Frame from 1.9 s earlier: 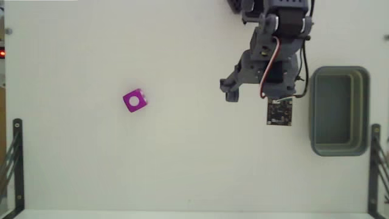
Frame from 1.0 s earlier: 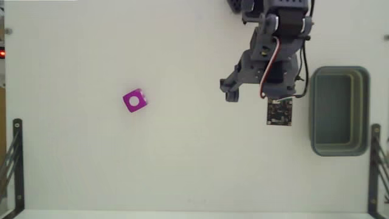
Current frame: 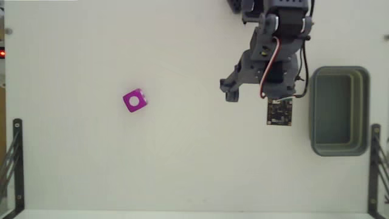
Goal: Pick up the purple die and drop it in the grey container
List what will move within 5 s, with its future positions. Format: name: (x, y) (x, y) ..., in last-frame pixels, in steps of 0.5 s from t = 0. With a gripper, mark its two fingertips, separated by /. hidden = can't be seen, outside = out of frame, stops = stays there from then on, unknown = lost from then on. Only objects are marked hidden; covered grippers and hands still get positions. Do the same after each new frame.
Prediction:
gripper: (262, 90)/(262, 40) (262, 90)/(262, 40) (262, 90)/(262, 40) (262, 90)/(262, 40) (262, 90)/(262, 40) (262, 90)/(262, 40) (262, 90)/(262, 40) (260, 90)/(261, 41) (242, 88)/(252, 40) (224, 82)/(244, 38) (207, 73)/(236, 34)

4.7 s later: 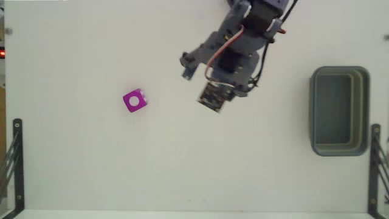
gripper: (217, 78)/(240, 36) (201, 69)/(233, 32) (195, 64)/(230, 30) (192, 60)/(228, 29) (190, 59)/(227, 28) (188, 57)/(226, 27) (185, 54)/(225, 26) (184, 52)/(224, 25) (184, 52)/(224, 25) (181, 55)/(222, 28) (172, 64)/(213, 36)

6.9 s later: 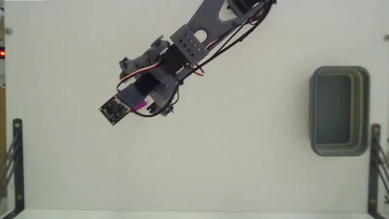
gripper: (143, 94)/(184, 64) (136, 101)/(177, 70) (134, 103)/(174, 73) (134, 103)/(174, 73) (133, 104)/(173, 75) (135, 103)/(174, 74) (135, 103)/(174, 74) (135, 103)/(174, 74) (135, 103)/(174, 74) (135, 103)/(173, 75) (135, 103)/(171, 76)

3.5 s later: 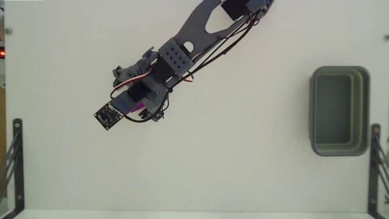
gripper: (135, 103)/(174, 74) (135, 103)/(174, 74) (135, 103)/(173, 75) (135, 103)/(171, 76) (135, 103)/(170, 77) (135, 103)/(168, 79) (135, 103)/(166, 80) (135, 104)/(165, 82) (135, 104)/(163, 83) (135, 104)/(161, 85) (135, 104)/(159, 86)

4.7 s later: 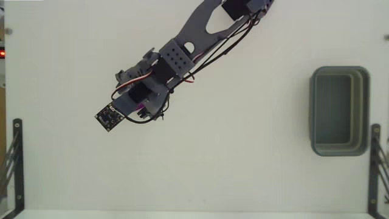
purple die: (134, 100) (133, 100) (133, 100) (132, 100) (132, 100) (132, 100) (132, 99) (129, 100) (125, 101) (123, 102) (135, 110)
gripper: (135, 104)/(160, 85) (135, 105)/(159, 87) (135, 105)/(156, 88) (135, 105)/(155, 90) (134, 105)/(153, 91) (134, 105)/(151, 92) (135, 105)/(152, 92) (135, 104)/(152, 91) (130, 107)/(149, 93) stops

